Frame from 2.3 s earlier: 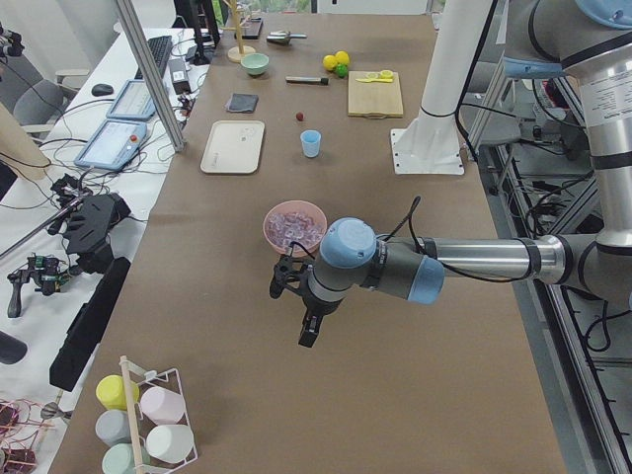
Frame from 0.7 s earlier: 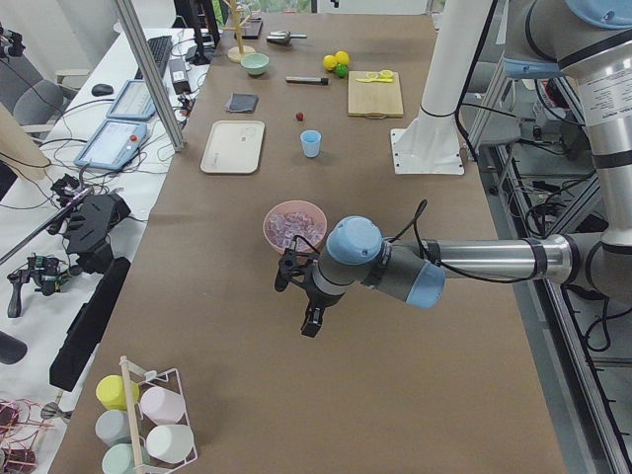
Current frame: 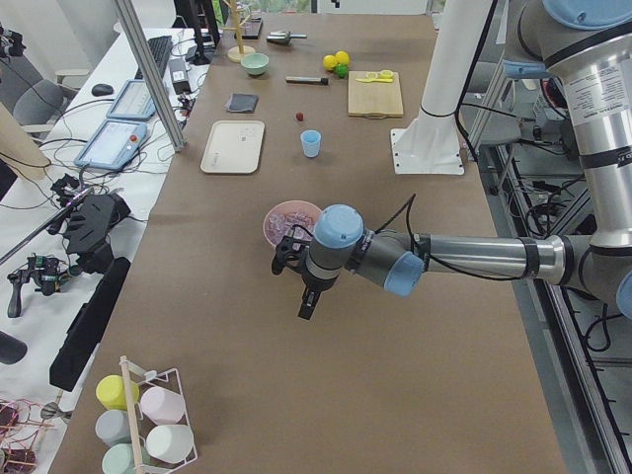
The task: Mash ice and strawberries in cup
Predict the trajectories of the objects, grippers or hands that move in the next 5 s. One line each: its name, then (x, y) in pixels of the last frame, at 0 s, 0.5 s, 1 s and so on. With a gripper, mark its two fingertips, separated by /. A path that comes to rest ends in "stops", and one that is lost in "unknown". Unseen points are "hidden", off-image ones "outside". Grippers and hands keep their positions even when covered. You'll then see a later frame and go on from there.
robot's left gripper: (304, 313)/(315, 283) (298, 292)/(308, 264) (296, 282)/(305, 255) (297, 259)/(301, 234) (308, 241)/(310, 218) (315, 235)/(318, 215) (317, 237)/(320, 221) (318, 241)/(320, 226) (317, 242)/(320, 228) stops

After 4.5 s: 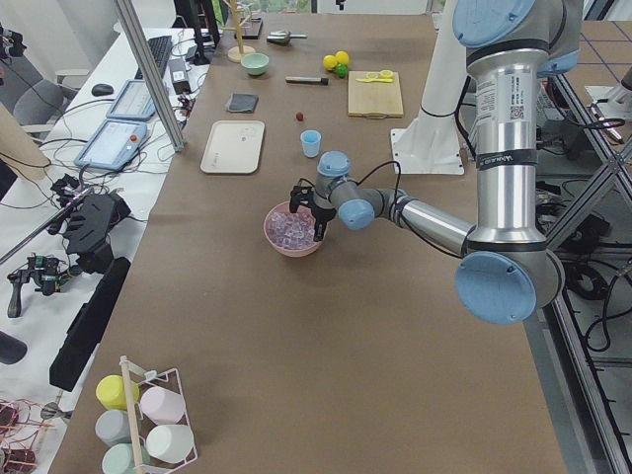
robot's left gripper: (317, 242)/(319, 232) (317, 238)/(318, 232) (313, 225)/(314, 219) (299, 186)/(300, 180) (309, 155)/(309, 150) (317, 141)/(317, 136) (316, 137)/(317, 132) (312, 137)/(312, 132) (309, 140)/(310, 125) (295, 160)/(298, 142) (291, 200)/(293, 181)

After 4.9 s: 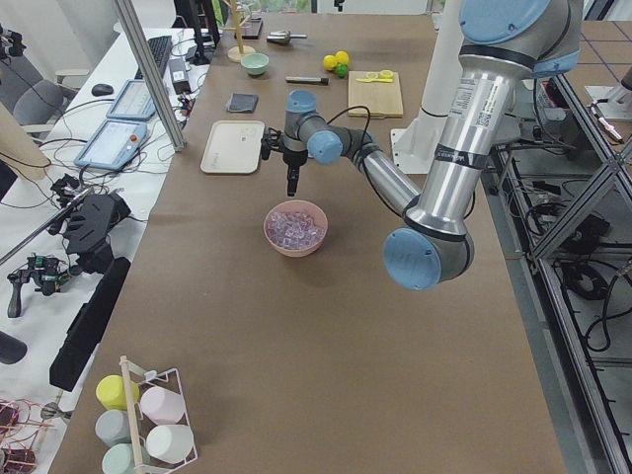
robot's left gripper: (291, 195)/(293, 176) (292, 215)/(292, 196) (298, 226)/(296, 208) (312, 231)/(308, 212) (316, 237)/(312, 218) (317, 239)/(314, 222) (319, 235)/(317, 226) (321, 231)/(320, 224) (310, 220)/(309, 213) (297, 177)/(296, 170) (306, 142)/(305, 135)

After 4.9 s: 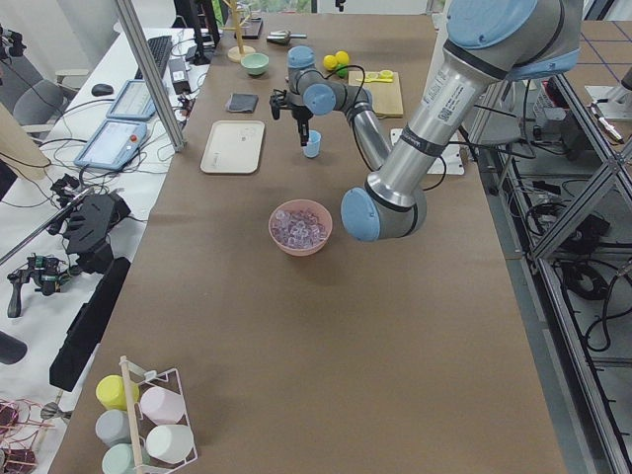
robot's left gripper: (305, 146)/(304, 139) (306, 135)/(305, 129) (307, 137)/(307, 131) (304, 138)/(303, 126) (296, 153)/(298, 140) (284, 173)/(292, 162) (275, 200)/(286, 189) (273, 211)/(286, 202) (273, 217)/(285, 207) (277, 220)/(288, 210) (280, 221)/(290, 212)
robot's right gripper: (343, 10)/(340, 5) (343, 10)/(340, 5) (343, 10)/(340, 5) (339, 9)/(336, 4) (330, 10)/(328, 6) (327, 17)/(325, 13) (328, 20)/(326, 16) stops

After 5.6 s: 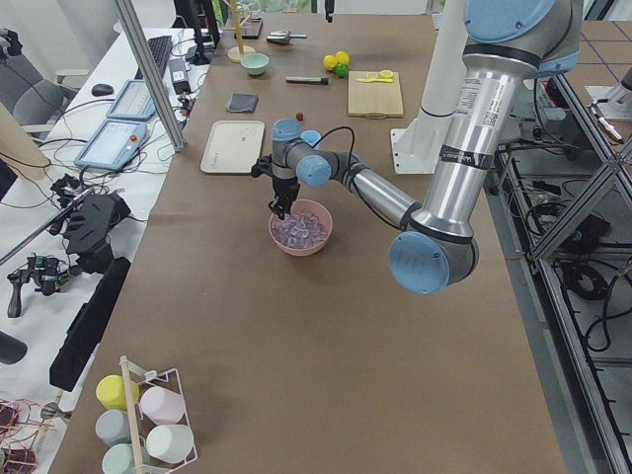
clear ice cube: (283, 216) (287, 193) (290, 170) (305, 149) (318, 136) (316, 134) hidden hidden hidden hidden hidden
robot's left gripper: (282, 220)/(288, 214) (279, 213)/(284, 208) (283, 182)/(287, 177) (312, 148)/(314, 143) (319, 135)/(320, 130) (316, 135)/(317, 130) (308, 138)/(311, 125) (306, 152)/(311, 134) stops
robot's right gripper: (331, 21)/(329, 18) (332, 21)/(330, 18) (330, 20)/(328, 18) (321, 21)/(319, 19) (313, 31)/(312, 29) (309, 48)/(309, 46) (310, 77)/(310, 72) (305, 102)/(305, 94) (301, 116)/(301, 107) stops

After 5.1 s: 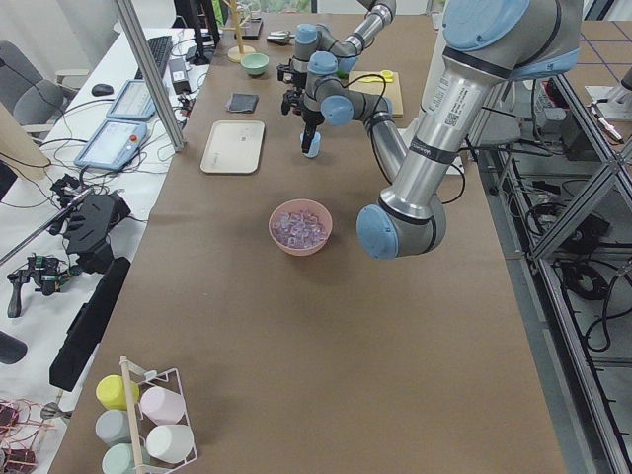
robot's left gripper: (306, 153)/(312, 135) (302, 166)/(310, 148) (299, 176)/(307, 158) (299, 178)/(307, 160) (298, 180)/(307, 162) (296, 181)/(303, 163) (291, 192)/(297, 173) (292, 196)/(297, 176) (292, 192)/(297, 172) stops
robot's right gripper: (300, 114)/(299, 110) (303, 115)/(303, 112) (312, 127)/(312, 124) (312, 131)/(313, 128) (309, 134)/(311, 128) (301, 120)/(304, 111) (294, 86)/(296, 78) (286, 72)/(289, 62) (287, 73)/(290, 63) (290, 78)/(292, 70) (292, 83)/(294, 76)

